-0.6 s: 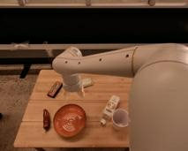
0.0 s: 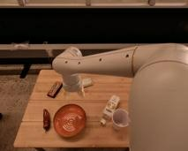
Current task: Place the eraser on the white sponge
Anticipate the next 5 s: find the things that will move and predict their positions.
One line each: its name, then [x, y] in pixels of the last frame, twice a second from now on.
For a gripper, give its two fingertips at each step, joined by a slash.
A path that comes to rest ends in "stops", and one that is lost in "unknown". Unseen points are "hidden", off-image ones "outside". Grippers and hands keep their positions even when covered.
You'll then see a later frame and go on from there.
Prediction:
robot's right gripper: [66, 99]/[84, 97] [66, 99]/[84, 97] [66, 99]/[84, 97] [66, 99]/[84, 97] [60, 96]/[78, 94] [48, 91]/[65, 89] [45, 88]/[61, 88] [45, 88]/[60, 89] [45, 88]/[59, 89] [47, 88]/[61, 89] [49, 89]/[62, 90]

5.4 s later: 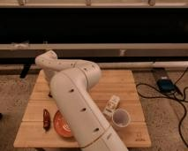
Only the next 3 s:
black eraser with label: [56, 89] hidden hidden [80, 78] hidden hidden [85, 82]
robot's right gripper: [53, 90]/[58, 90] [59, 84]/[60, 84] [71, 80]/[72, 80] [79, 78]/[80, 78] [79, 79]/[88, 80] [77, 79]/[93, 81] [77, 78]/[93, 80]

